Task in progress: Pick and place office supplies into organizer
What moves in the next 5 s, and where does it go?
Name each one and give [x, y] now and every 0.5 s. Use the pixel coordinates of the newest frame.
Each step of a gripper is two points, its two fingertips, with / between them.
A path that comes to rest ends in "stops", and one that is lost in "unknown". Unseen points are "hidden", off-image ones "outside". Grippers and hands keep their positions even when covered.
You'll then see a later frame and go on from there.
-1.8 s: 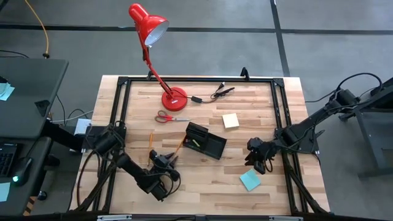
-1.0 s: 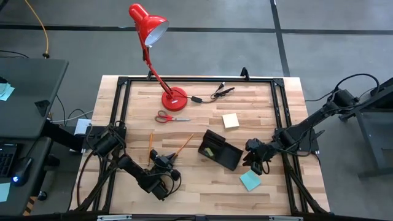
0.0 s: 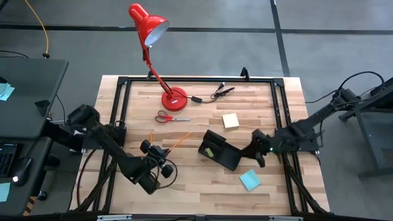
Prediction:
orange pencil: [177, 144] [193, 141] [195, 135] [200, 136] [204, 138] [208, 140] stops
robot's left gripper: [170, 150]/[170, 150] [181, 146]/[181, 147] [181, 130]/[181, 130] [194, 133]/[194, 133] [197, 133]/[197, 133] [204, 132]/[203, 135] [201, 127]/[202, 131] [174, 152]/[177, 154] [150, 158]/[152, 160] [149, 155]/[151, 156] [147, 154]/[149, 156]
robot's right gripper: [240, 156]/[240, 152] [248, 126]/[246, 123] [248, 129]/[247, 126] [246, 133]/[245, 130] [246, 132]/[245, 129] [245, 133]/[244, 130] [245, 134]/[244, 131] [245, 136]/[244, 133] stops

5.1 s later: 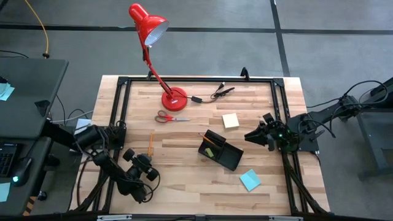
orange pencil: [150, 149] [156, 150] [165, 149] [170, 145] [177, 144] stops
robot's left gripper: [148, 155]/[150, 157] [152, 154]/[153, 155] [161, 154]/[161, 154] [165, 156]/[165, 156] [159, 154]/[159, 154] [182, 147]/[182, 147] [190, 133]/[190, 133] [175, 122]/[177, 125] [180, 129]/[186, 133] [182, 129]/[186, 133] [195, 122]/[200, 125]
robot's right gripper: [245, 139]/[244, 136] [245, 140]/[245, 137] [245, 140]/[245, 138] [245, 140]/[245, 137] [245, 140]/[245, 137] [245, 137]/[244, 134] [245, 138]/[244, 136] [246, 140]/[245, 136] [248, 145]/[246, 142] [250, 148]/[248, 145] [250, 148]/[247, 144]

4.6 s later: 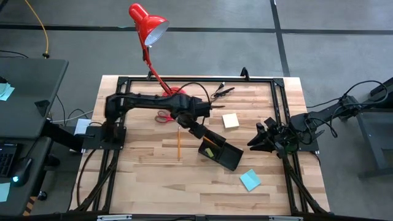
robot's left gripper: [189, 129]/[193, 132] [195, 129]/[199, 133] [176, 127]/[181, 129] [174, 131]/[178, 132] [177, 134]/[181, 137] [175, 134]/[180, 136] [174, 135]/[178, 138] [174, 137]/[175, 138] [180, 133]/[180, 134] [182, 130]/[182, 131] [173, 126]/[173, 127]
robot's right gripper: [250, 148]/[248, 145] [249, 147]/[247, 143] [247, 143]/[246, 140] stops

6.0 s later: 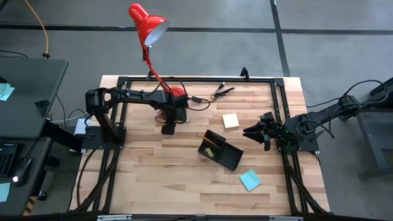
orange pencil: [173, 123] [173, 123] [173, 123] [173, 123] [173, 123] [173, 123] [173, 123] [174, 133] stops
robot's left gripper: [175, 121]/[174, 126] [174, 123]/[174, 126] [175, 126]/[175, 130] [171, 124]/[171, 128] [172, 122]/[172, 126] [172, 123]/[172, 127] [172, 125]/[172, 125] [172, 125]/[172, 126] [179, 141]/[179, 141] [184, 146]/[184, 146] [174, 130]/[174, 130]

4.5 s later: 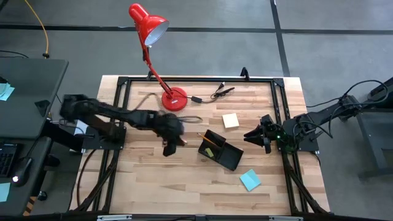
robot's left gripper: [184, 146]/[184, 146] [174, 130]/[174, 130] [173, 135]/[173, 136] [172, 133]/[171, 133] [174, 133]/[172, 137] [175, 132]/[173, 137] [173, 135]/[171, 139] [174, 137]/[172, 140] [174, 139]/[174, 139] stops
robot's right gripper: [244, 139]/[244, 136] [244, 138]/[244, 135] [244, 133]/[245, 131] [241, 133]/[243, 132] [235, 138]/[236, 137] [235, 141]/[236, 140] stops

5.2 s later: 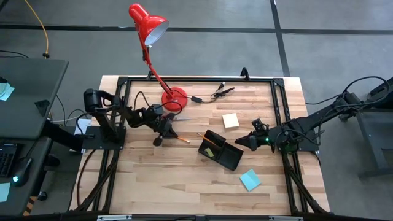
orange pencil: [175, 136] [175, 136] [175, 136] [175, 137] [176, 137] [176, 137] [177, 137] [186, 127] [194, 116] [197, 108] [198, 107]
robot's left gripper: [177, 137]/[177, 137] [178, 135]/[176, 141] [178, 137]/[176, 142] [177, 138]/[176, 140] [178, 139]/[178, 140] [179, 138]/[179, 139] [180, 140]/[180, 140] [189, 128]/[189, 128] [198, 115]/[198, 115] [200, 107]/[200, 107] [200, 107]/[200, 107]
robot's right gripper: [235, 141]/[236, 140] [235, 140]/[236, 139] [235, 140]/[236, 139] [235, 139]/[236, 139] [235, 138]/[236, 137] [235, 138]/[236, 137] [235, 132]/[236, 131] [233, 122]/[233, 121] [227, 118]/[229, 114] [214, 117]/[216, 111] [205, 110]/[208, 103]

